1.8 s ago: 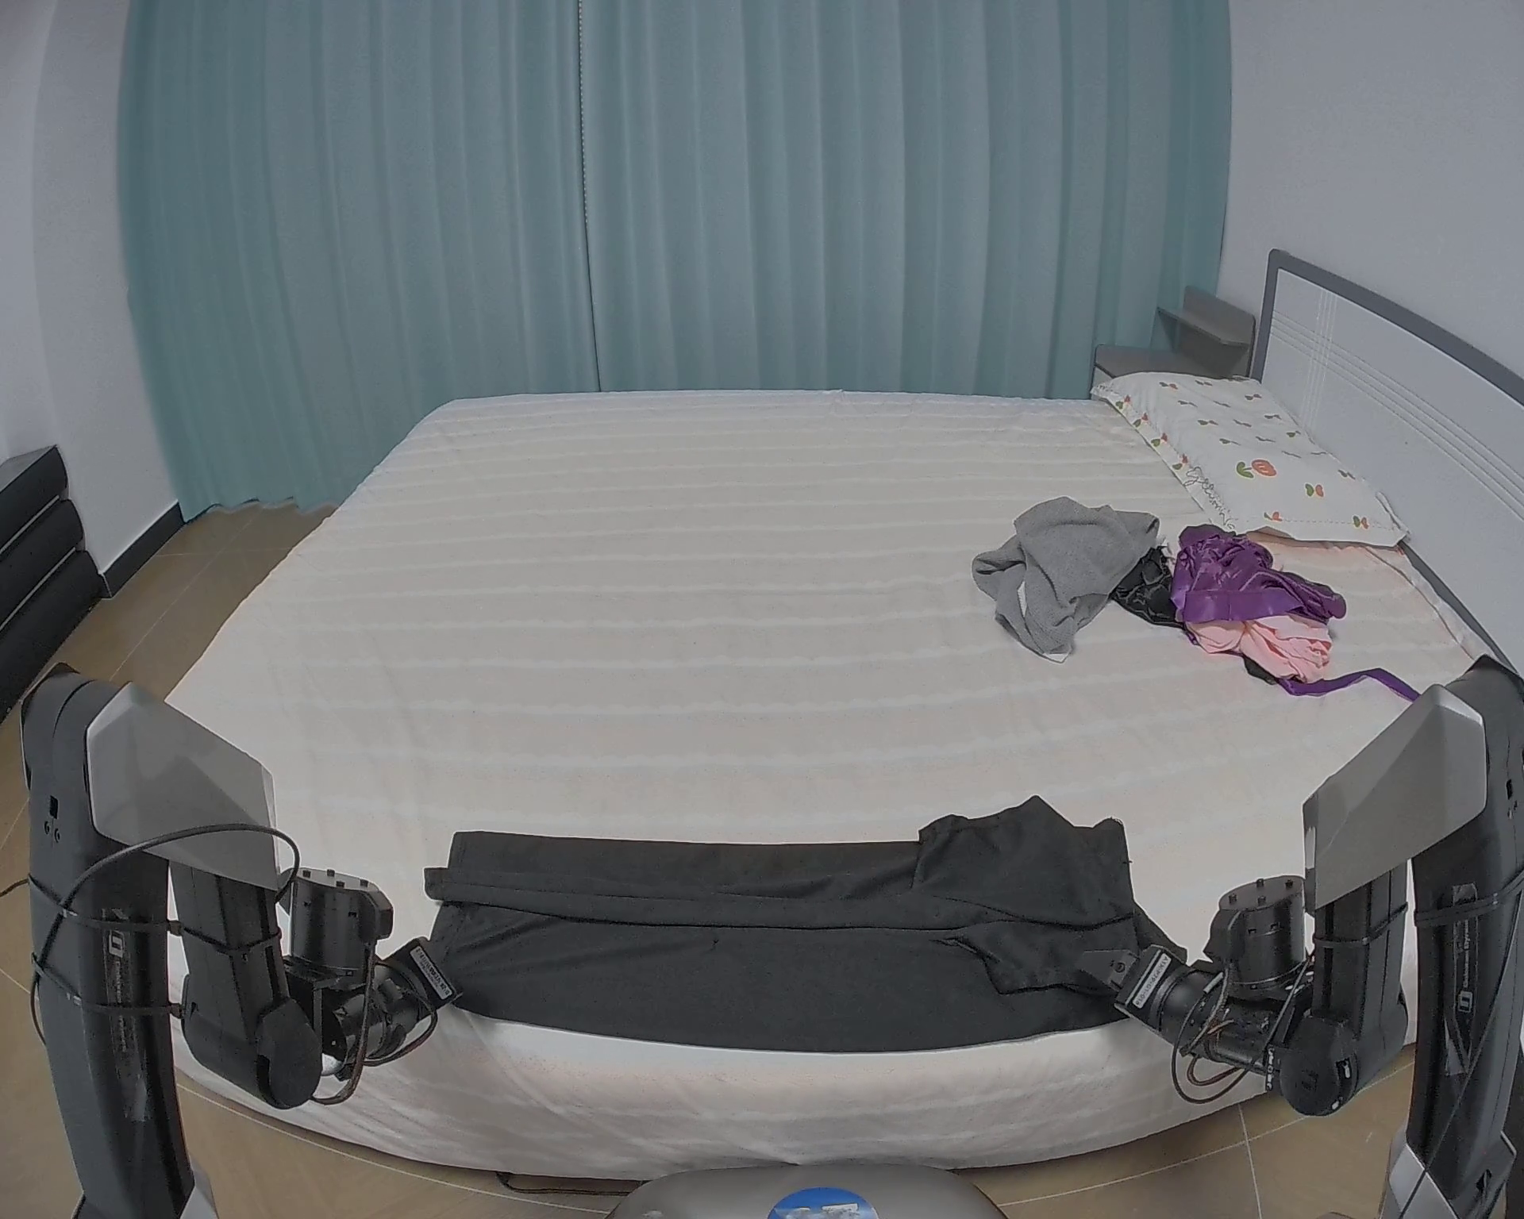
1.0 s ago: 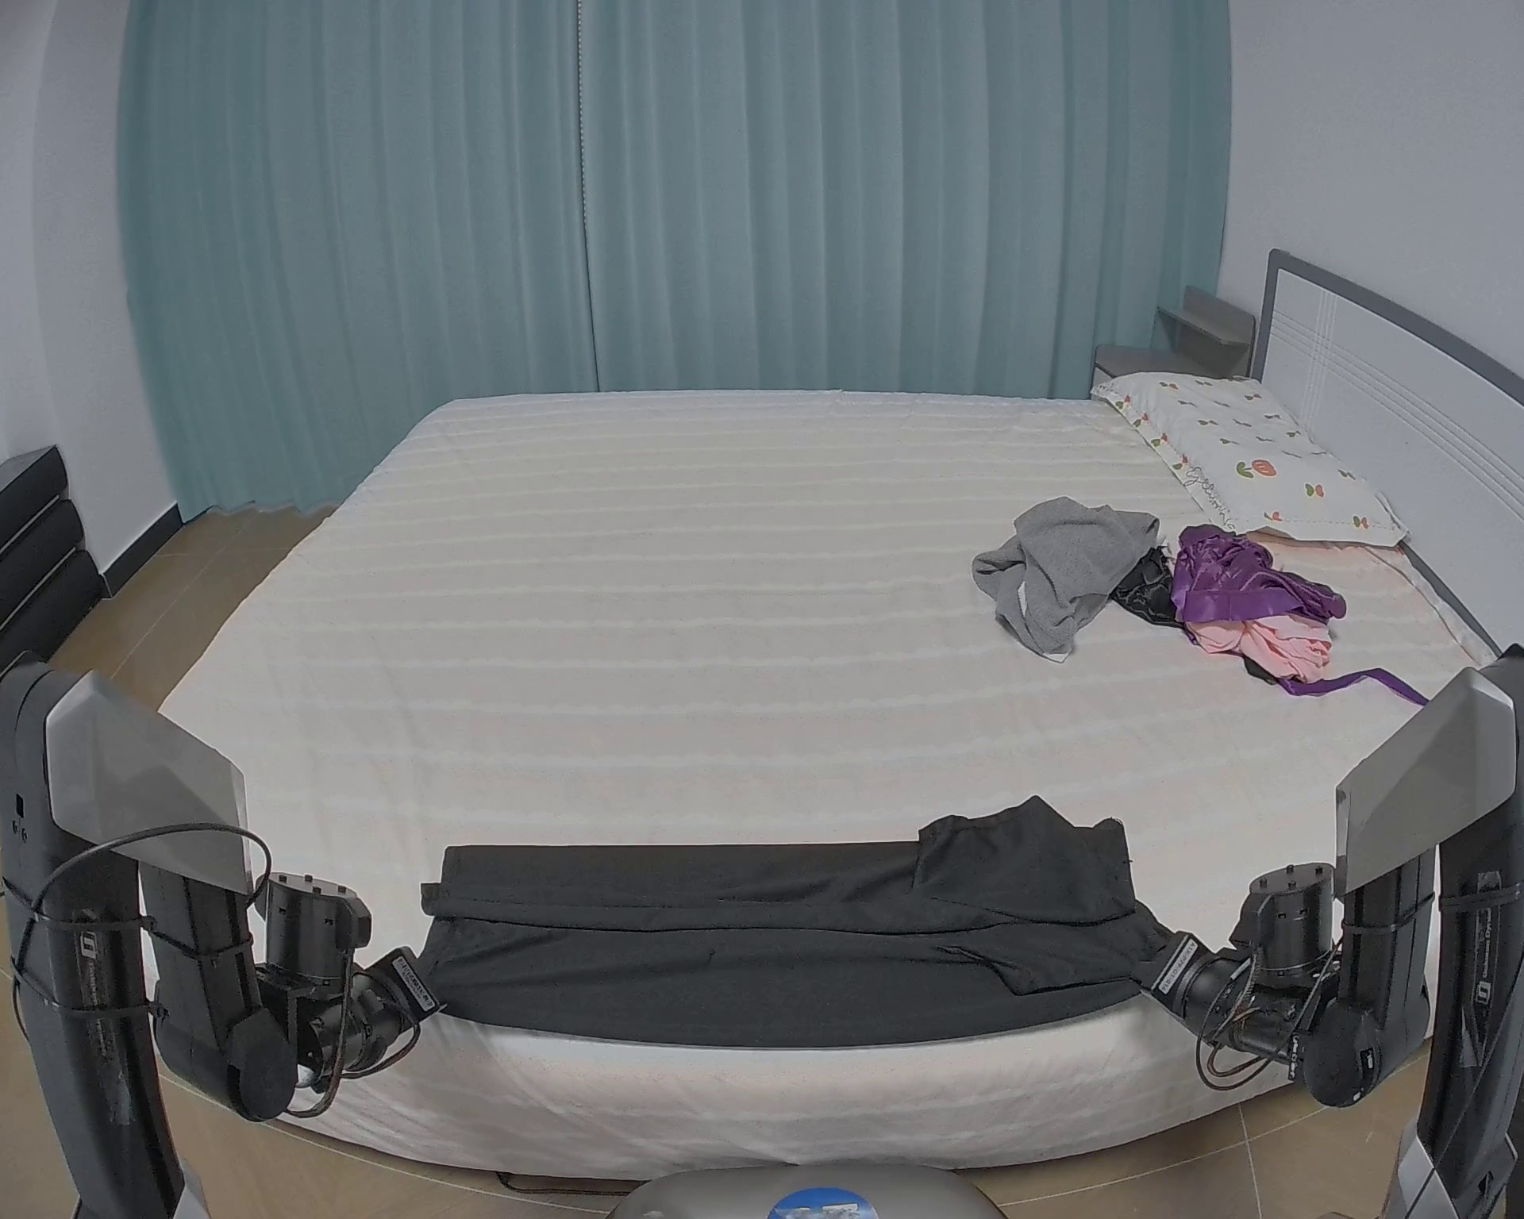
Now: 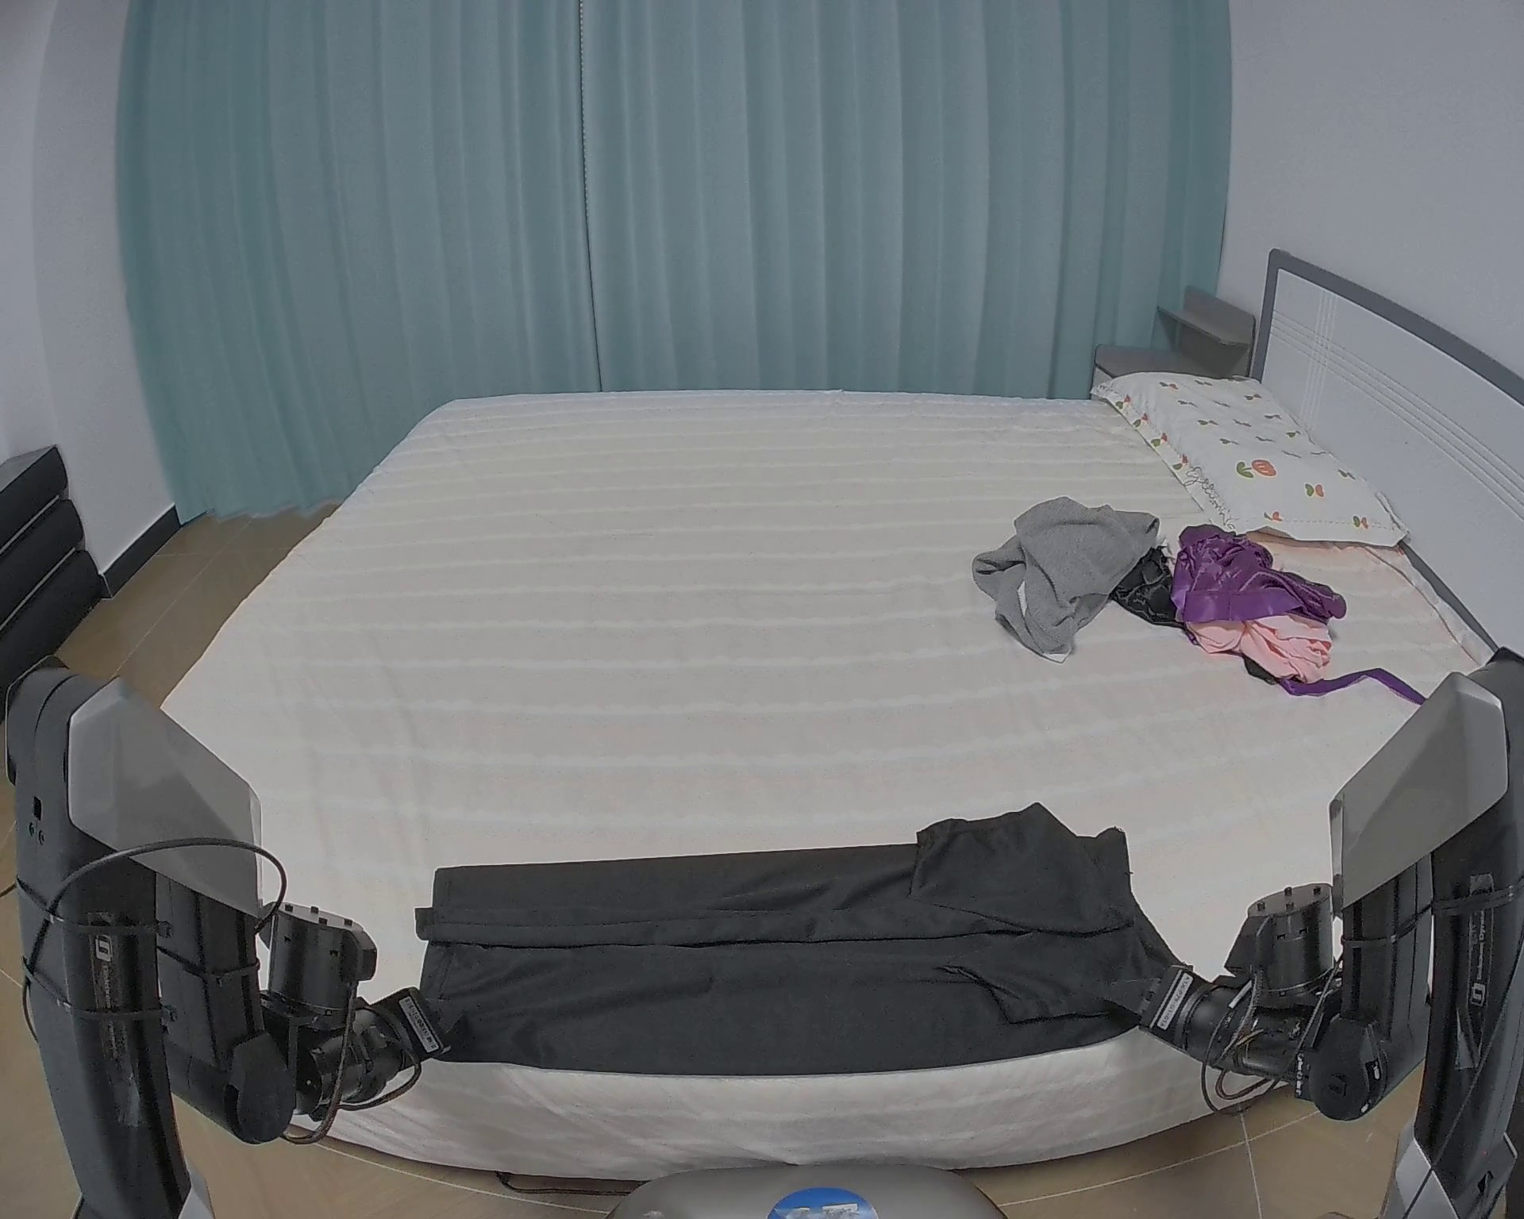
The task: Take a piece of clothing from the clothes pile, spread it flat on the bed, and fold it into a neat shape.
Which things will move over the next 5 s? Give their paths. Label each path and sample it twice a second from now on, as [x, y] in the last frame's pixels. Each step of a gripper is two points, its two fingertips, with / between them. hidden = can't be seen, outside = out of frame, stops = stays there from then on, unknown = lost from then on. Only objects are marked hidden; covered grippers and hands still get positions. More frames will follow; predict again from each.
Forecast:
robot's left gripper: [391, 1041]/[451, 1013] [366, 950]/[441, 897] [397, 913]/[465, 857] [433, 891]/[437, 888] [426, 862]/[430, 858] [422, 854]/[426, 850] [419, 815]/[423, 811] [405, 702]/[409, 697] [392, 807]/[395, 804] [403, 905]/[407, 903] [373, 927]/[445, 885]
robot's right gripper: [1116, 993]/[1166, 1021] [1161, 901]/[1220, 954] [1166, 881]/[1221, 937] [1119, 875]/[1177, 932] [1064, 865]/[1127, 930] [1089, 893]/[1095, 899] [1111, 852]/[1115, 856] [1126, 737]/[1129, 741] [1128, 840]/[1131, 844] [1118, 908]/[1121, 911] [1090, 873]/[1156, 920]

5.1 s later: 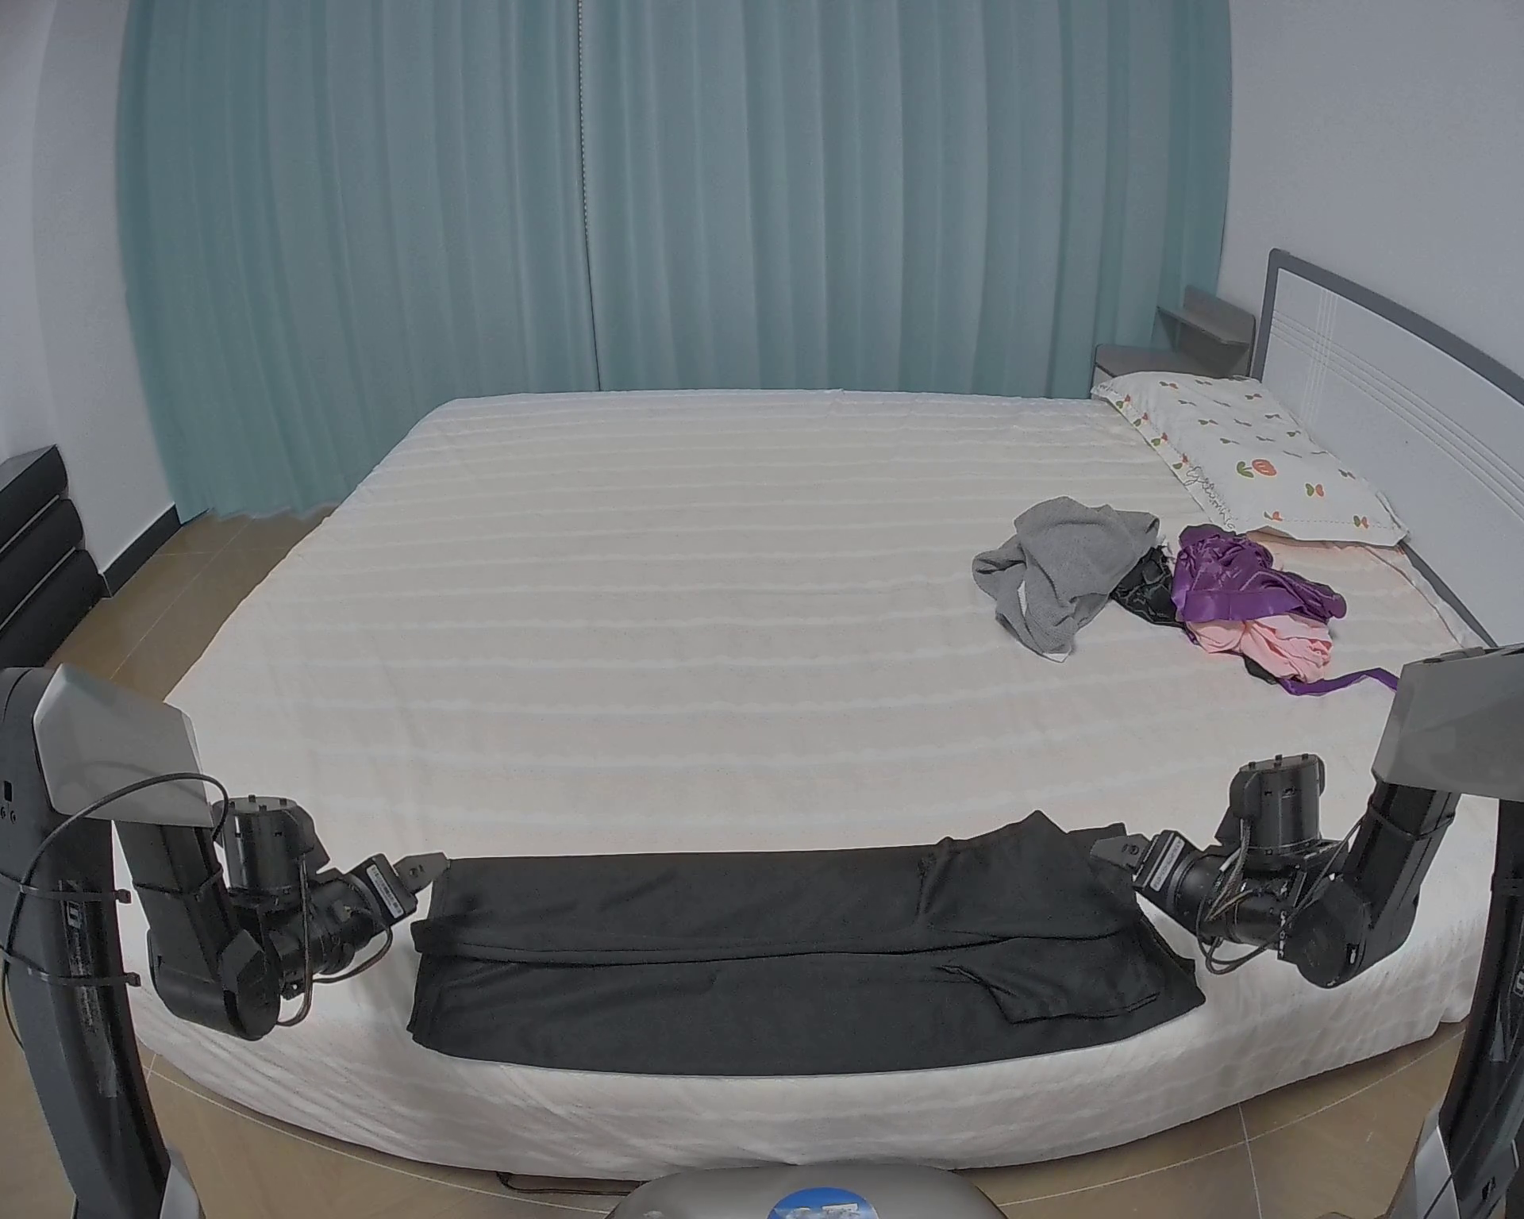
robot's left gripper: [372, 907]/[442, 863] [411, 873]/[482, 827] [452, 840]/[455, 838] [440, 815]/[443, 812] [439, 816]/[442, 813] [439, 820]/[442, 817] [438, 820]/[442, 818] [434, 822]/[438, 819] [413, 853]/[417, 850] [425, 901]/[429, 898] [432, 911]/[439, 907]
robot's right gripper: [1099, 852]/[1165, 904] [1107, 816]/[1167, 872] [1093, 810]/[1153, 865] [1053, 819]/[1117, 859] [1027, 846]/[1094, 871] [1088, 881]/[1091, 882] [1101, 894]/[1105, 895] [1073, 881]/[1145, 900] [1110, 870]/[1173, 914] [1141, 900]/[1195, 955] [1139, 917]/[1194, 971]

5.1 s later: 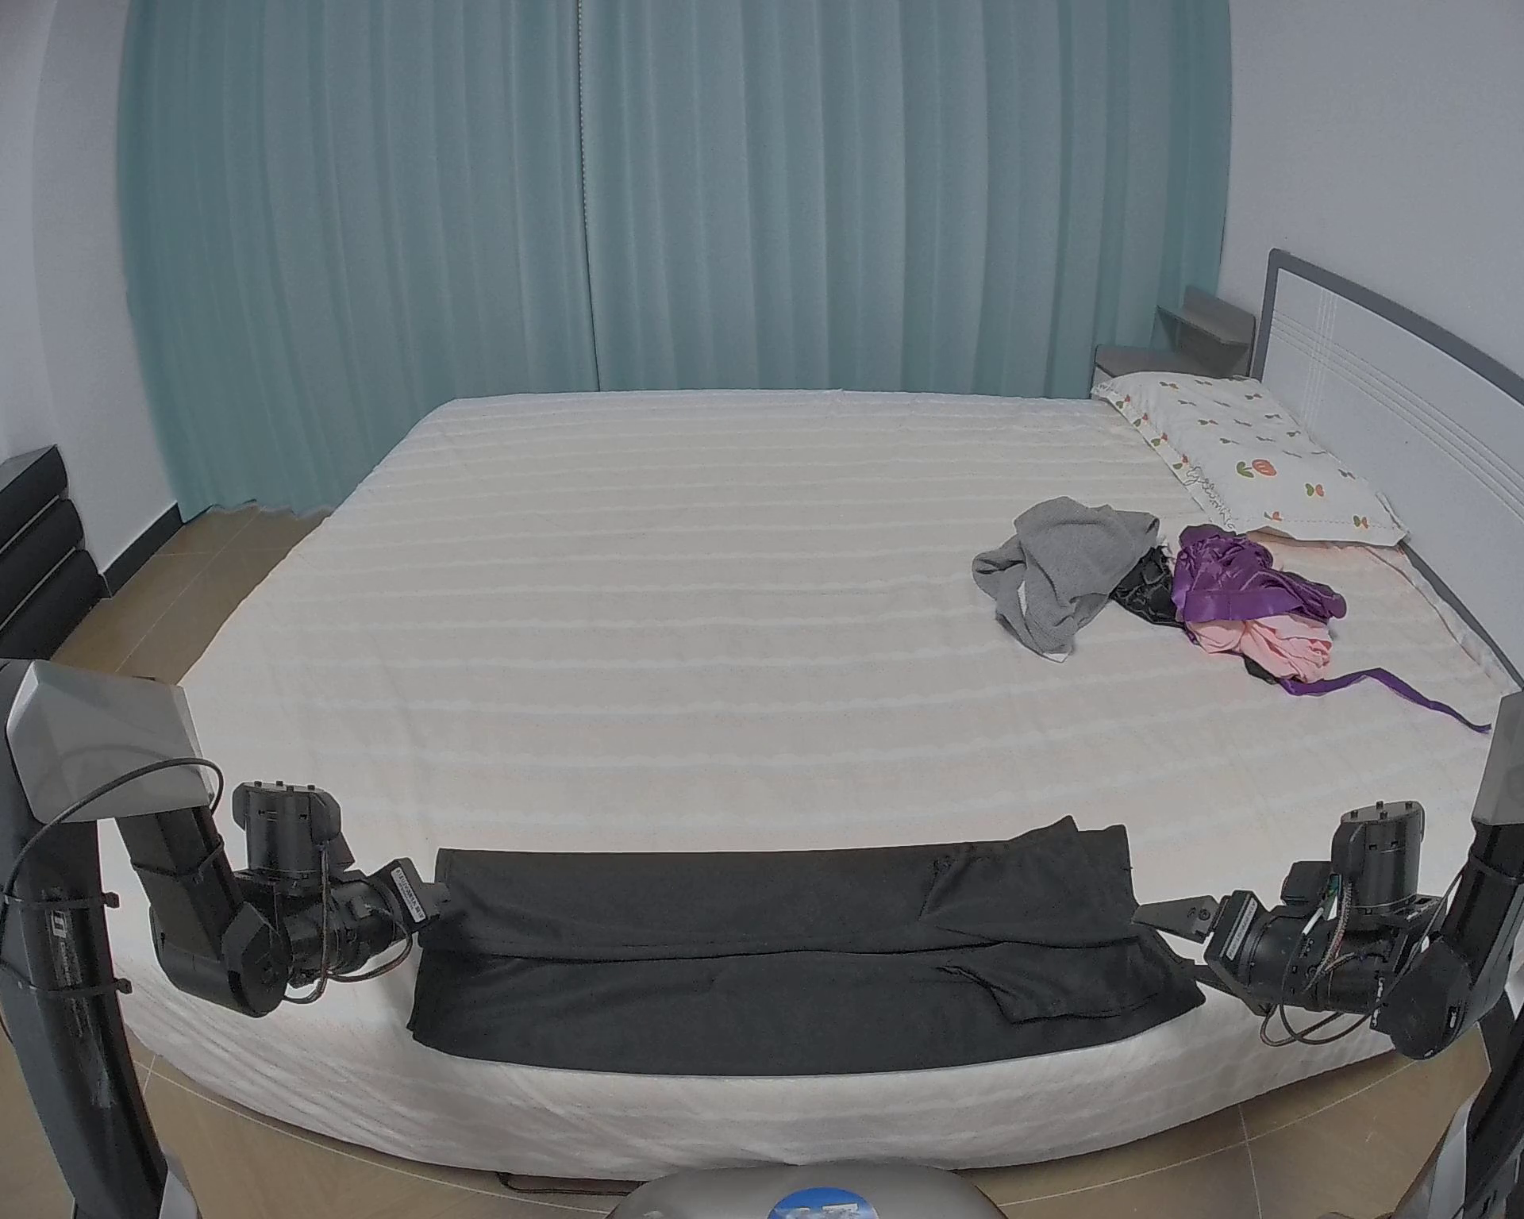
black shirt: [805, 955] [805, 955] [805, 955] [805, 955] [803, 955] [803, 948] [803, 936] [802, 925] [798, 917] [756, 917] [703, 917]
robot's left gripper: [422, 908]/[445, 895] [407, 931]/[486, 899] [427, 943]/[508, 916] [465, 942]/[473, 940] [459, 927]/[465, 925] [448, 914]/[455, 911] [449, 914]/[455, 911] [452, 902]/[458, 899] [467, 886]/[473, 882] [476, 876]/[482, 873] [525, 882]/[532, 879]
robot's right gripper: [1139, 917]/[1194, 971] [1136, 922]/[1191, 976] [1134, 926]/[1189, 980] [1135, 925]/[1190, 979] [1142, 914]/[1194, 972] [1145, 901]/[1196, 959] [1201, 850]/[1244, 915] [1211, 830]/[1252, 897] [1141, 886]/[1197, 946] [1127, 901]/[1184, 960] [1126, 906]/[1183, 965]

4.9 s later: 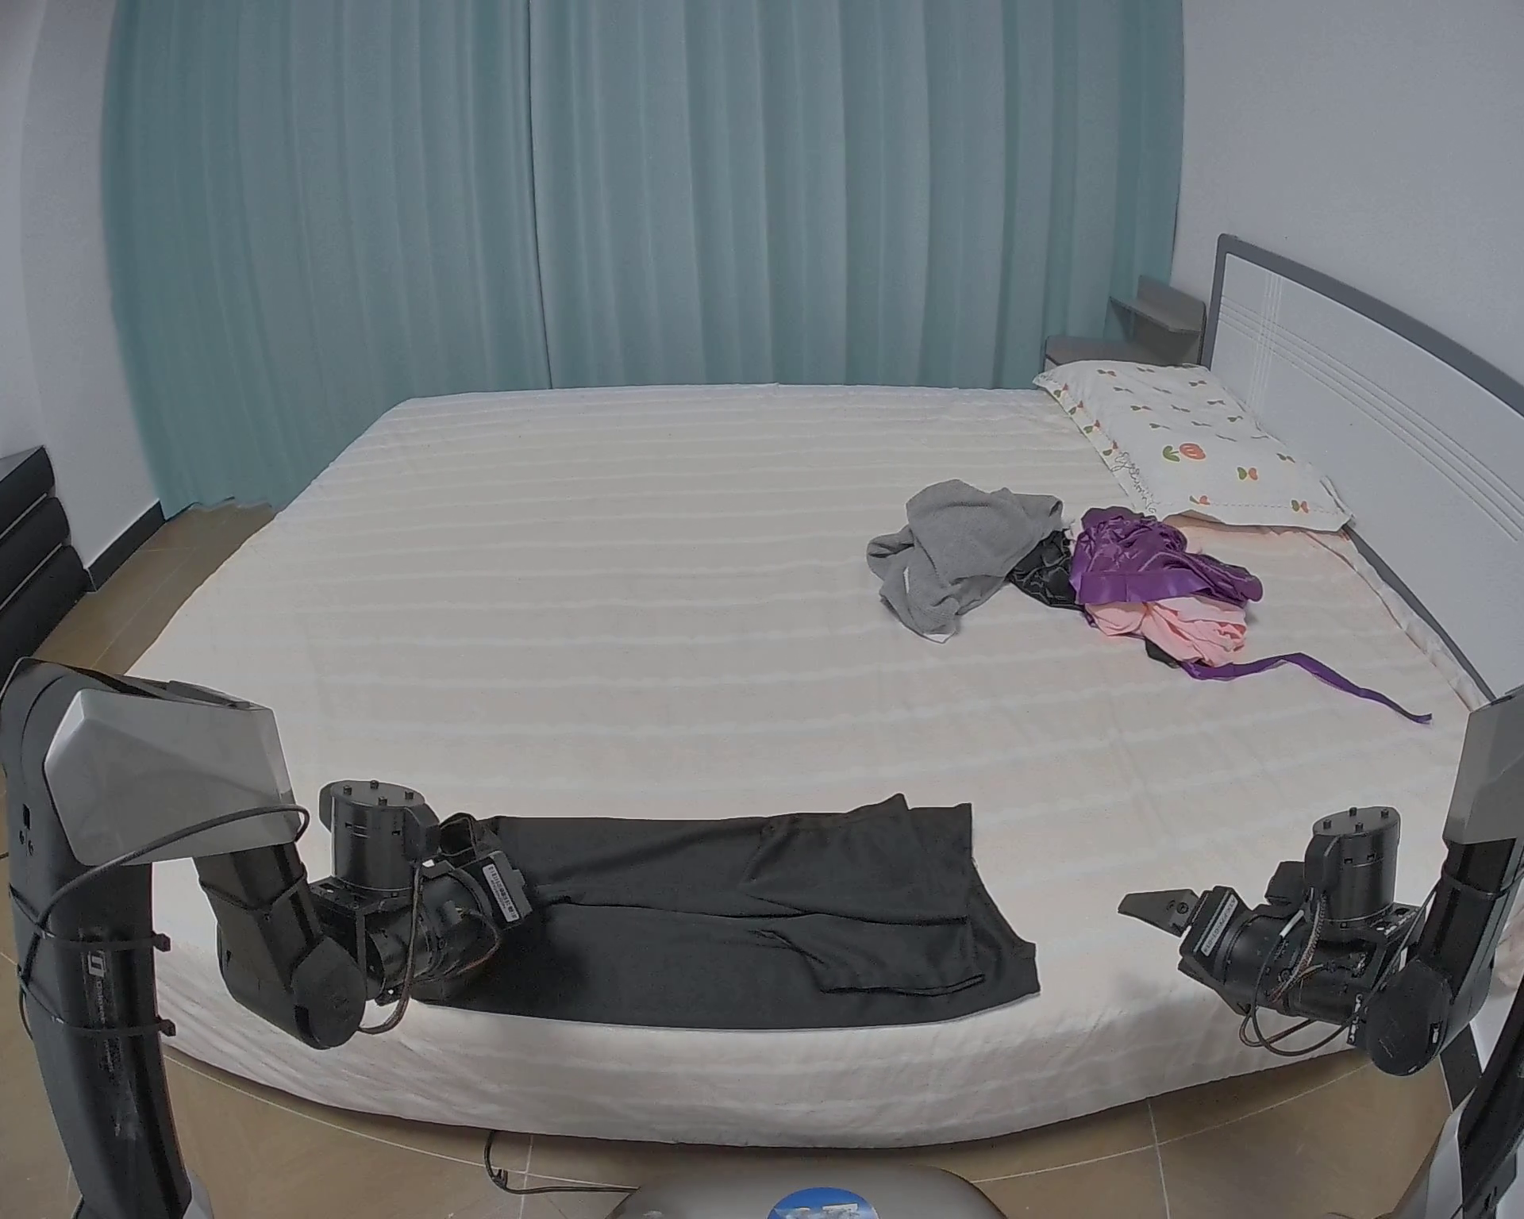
black shirt: [714, 917] [660, 919] [590, 917] [559, 922] [557, 926] [564, 926] [612, 927] [713, 929] [783, 935] stops
robot's left gripper: [511, 883]/[518, 880] [568, 871]/[576, 869] [628, 855]/[636, 853] [643, 872]/[677, 861] [589, 842]/[684, 786] [492, 876]/[544, 786] [447, 876]/[481, 781] [432, 864]/[461, 770] stops
robot's right gripper: [1127, 905]/[1184, 963] [1123, 912]/[1181, 969] [1115, 924]/[1176, 980] [1113, 920]/[1172, 974] [1097, 931]/[1157, 981] [1018, 947]/[1093, 982] [936, 880]/[1021, 917] [869, 819]/[957, 855] [853, 812]/[938, 845] [872, 796]/[956, 828] [906, 832]/[913, 834]

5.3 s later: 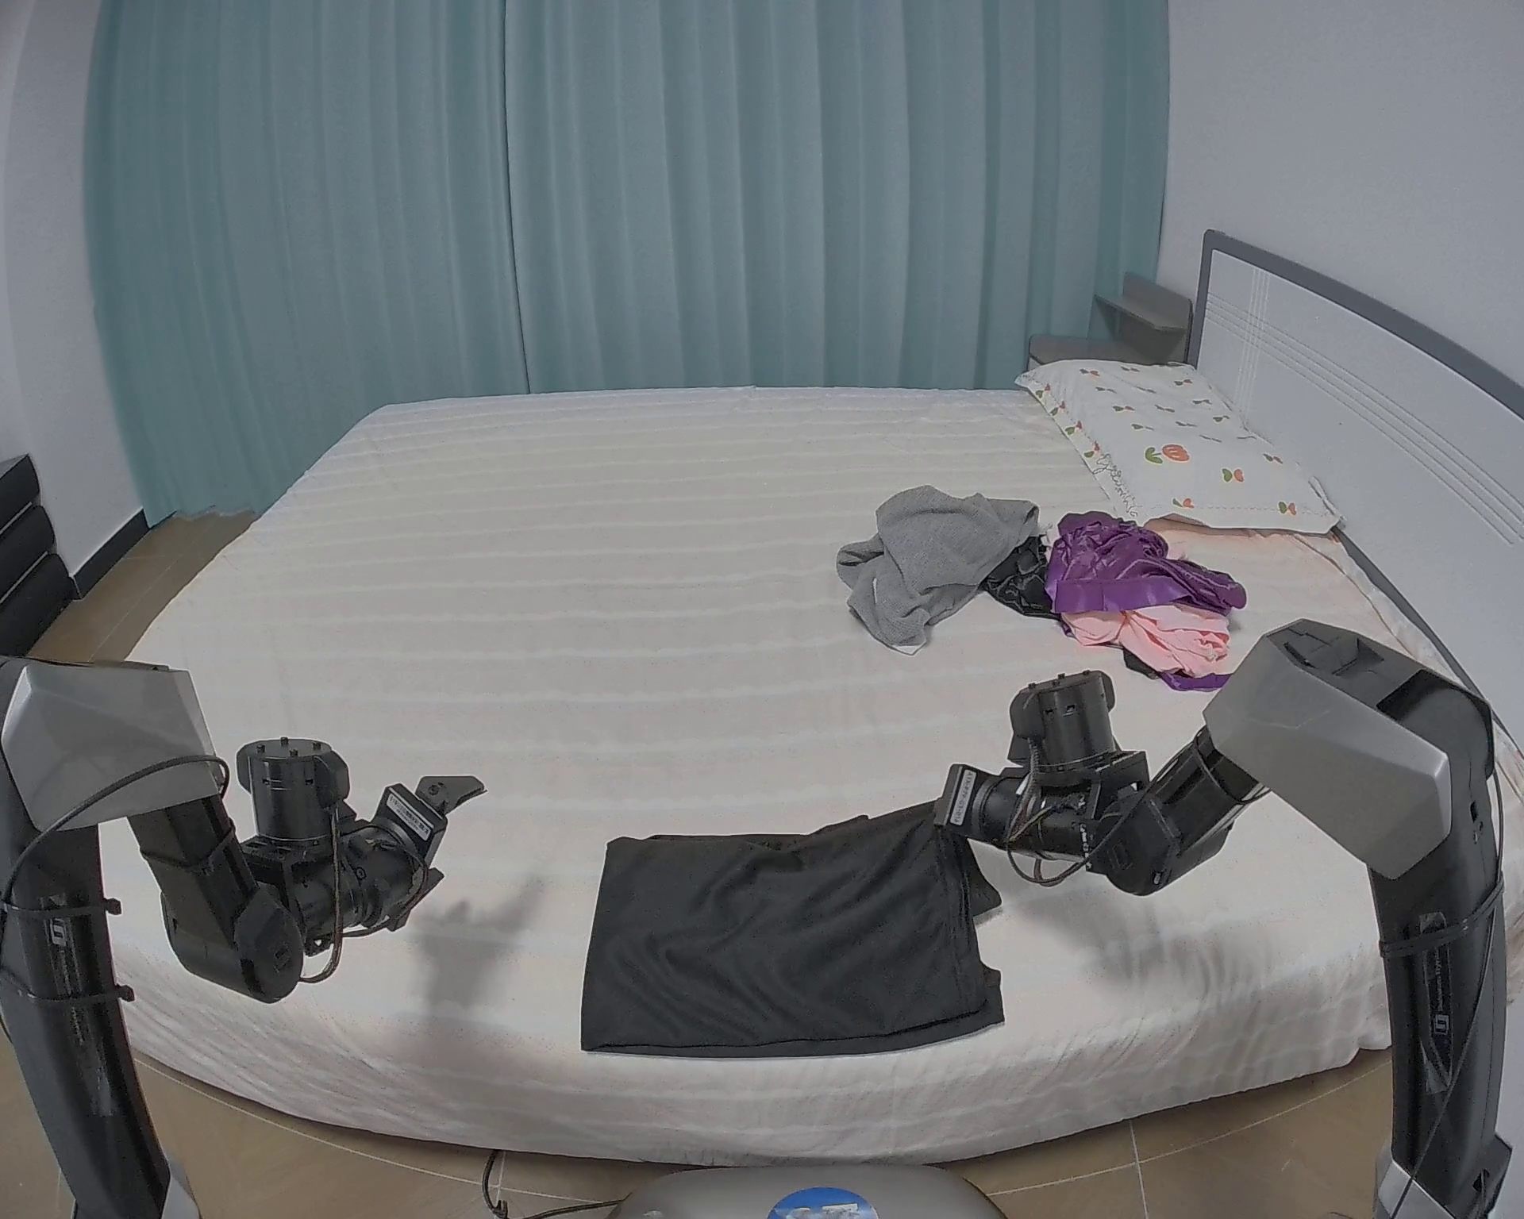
robot's left gripper: [439, 873]/[478, 789] [517, 871]/[576, 798] [590, 847]/[669, 791] [609, 861]/[670, 820] [599, 816]/[603, 812] [599, 820]/[604, 816] [561, 854]/[633, 791] [517, 912]/[583, 837] [482, 907]/[538, 826] stops
robot's right gripper: [945, 806]/[949, 808] [963, 802]/[967, 804] [959, 808]/[964, 810] [958, 812]/[962, 814] [957, 803]/[961, 806] [947, 800]/[958, 806] [925, 824]/[1006, 864] [913, 908]/[1000, 937] [891, 941]/[980, 962] [952, 981]/[957, 981] [971, 991]/[975, 992]

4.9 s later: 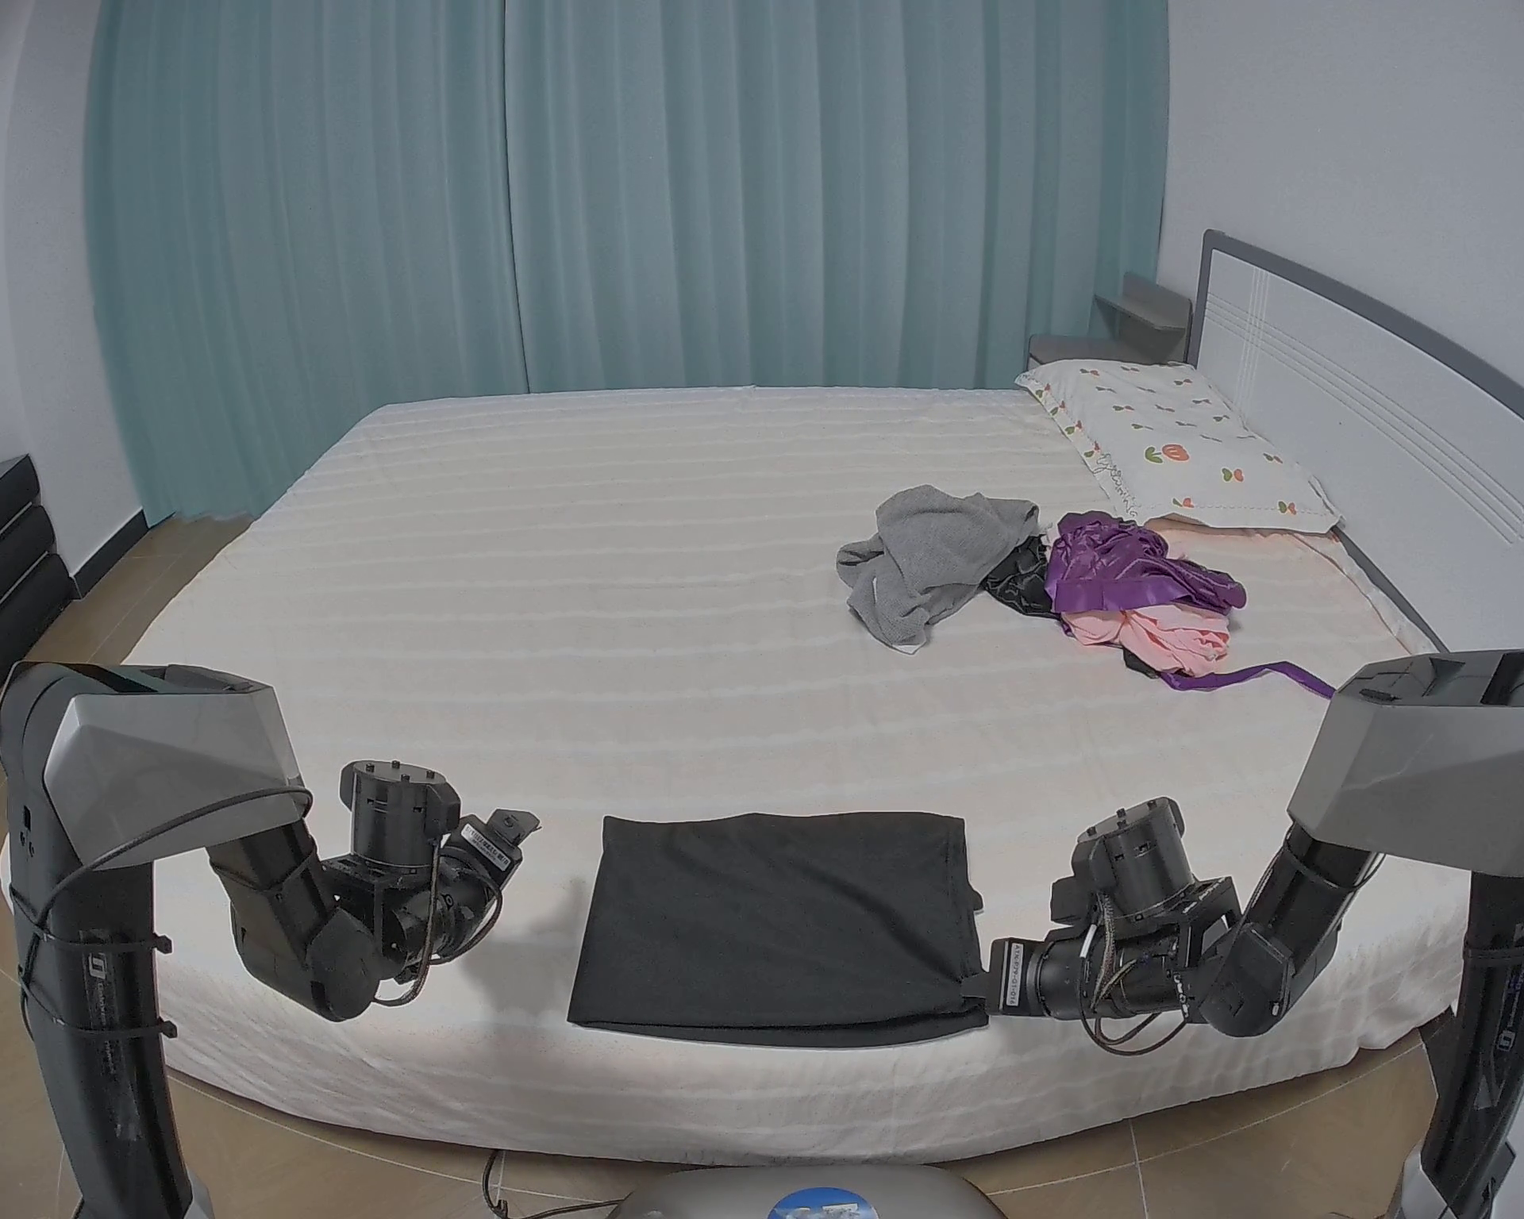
robot's left gripper: [476, 907]/[531, 825] [476, 907]/[531, 826] [477, 907]/[533, 826] [479, 908]/[535, 827] [479, 909]/[535, 828] [479, 909]/[536, 828] [479, 909]/[536, 829] [479, 909]/[536, 828] [478, 912]/[535, 831] [486, 924]/[543, 843] [501, 928]/[560, 848]
robot's right gripper: [967, 987]/[972, 987] [941, 980]/[1015, 983] [921, 842]/[1003, 874] [905, 804]/[982, 847] [937, 820]/[941, 822] [952, 809]/[956, 812] [964, 801]/[967, 804] [963, 808]/[974, 815] [954, 793]/[1029, 843] [1056, 821]/[1124, 887] [1091, 845]/[1147, 920]

